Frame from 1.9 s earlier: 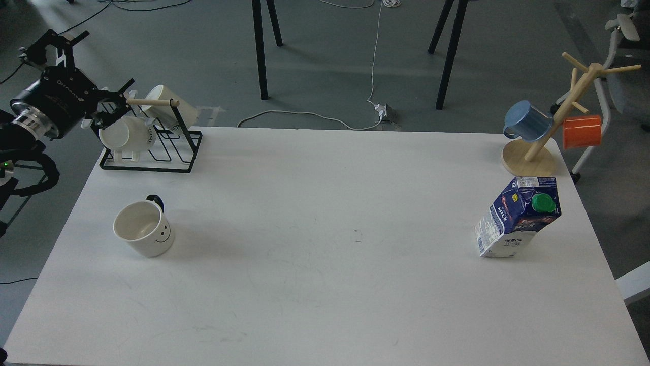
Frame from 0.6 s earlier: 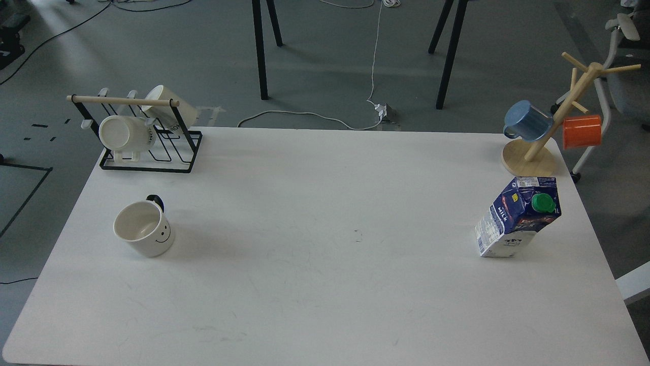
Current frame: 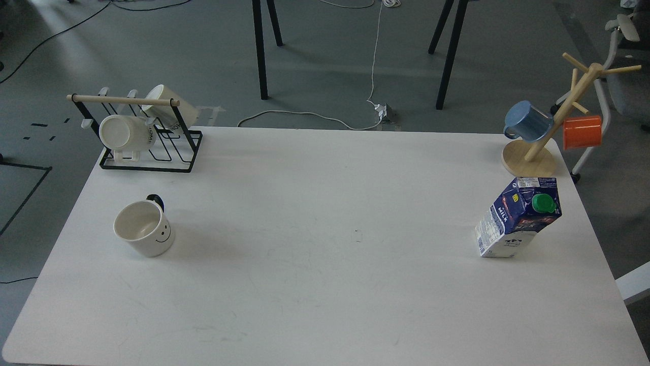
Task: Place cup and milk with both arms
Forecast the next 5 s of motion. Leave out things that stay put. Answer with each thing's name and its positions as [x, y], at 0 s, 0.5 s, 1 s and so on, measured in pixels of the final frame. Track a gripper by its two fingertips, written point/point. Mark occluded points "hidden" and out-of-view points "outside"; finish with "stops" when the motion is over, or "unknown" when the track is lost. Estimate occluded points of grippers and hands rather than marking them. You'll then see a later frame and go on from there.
robot's left gripper: outside/[7, 51] outside/[24, 64] [10, 30]/[44, 77] [15, 37]/[48, 84] [21, 43]/[53, 89] [36, 46]/[67, 91] [15, 5]/[34, 56] outside [144, 108]/[111, 105] [98, 148]/[60, 147] [117, 193]/[79, 186]
robot's right gripper: outside outside/[646, 109] outside/[640, 122] outside/[614, 131] [629, 87]/[582, 131] [611, 85]/[565, 130] [622, 81]/[575, 126] [624, 78]/[577, 124] [625, 84]/[580, 129] [624, 87]/[578, 132] [624, 91]/[579, 135]

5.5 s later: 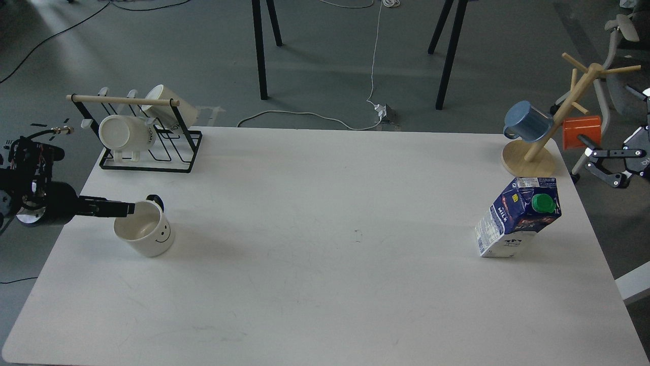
white smiley mug with black handle: [143, 227] [143, 227] [142, 232] [158, 215] [244, 219] [335, 236] [337, 251] stops
robot's left gripper: [127, 215]/[90, 211] [135, 228]/[102, 224] [125, 239]/[123, 239] [132, 229]/[132, 229] [252, 186]/[252, 186] [322, 233]/[319, 231] [327, 245]/[318, 240] [340, 200]/[315, 199] [167, 81]/[164, 113] [124, 106]/[134, 142] [142, 123]/[152, 158]
robot's right gripper: [624, 95]/[579, 139] [623, 100]/[579, 143] [624, 100]/[580, 143] [625, 102]/[582, 145] outside outside/[635, 129] outside/[622, 134] outside/[621, 122] outside [629, 293]/[580, 307] [561, 251]/[517, 265]

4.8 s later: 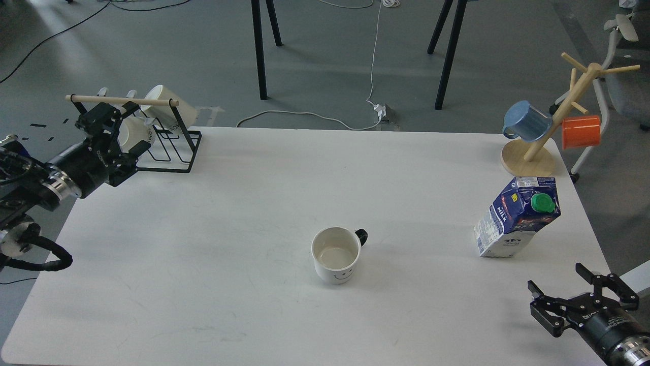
blue and white milk carton: [517, 218] [517, 218] [517, 218] [517, 217] [510, 216] [479, 214] [435, 219] [423, 235] [417, 239] stops
robot's left gripper: [136, 120]/[145, 155] [150, 137]/[159, 172] [148, 155]/[155, 189] [147, 163]/[154, 196] [151, 169]/[158, 202] [151, 172]/[158, 205] [152, 172]/[159, 206] [152, 172]/[158, 205] [152, 172]/[159, 205] [159, 170]/[166, 204] [138, 134]/[149, 168]
robot's right gripper: [576, 271]/[531, 286] [556, 236]/[512, 249] [540, 233]/[497, 242] [533, 229]/[491, 235] [518, 225]/[498, 227] [484, 217]/[467, 220] [434, 235]/[417, 241] [436, 240]/[406, 253] [456, 254]/[416, 275] [600, 222]/[550, 245] [634, 58]/[576, 93]

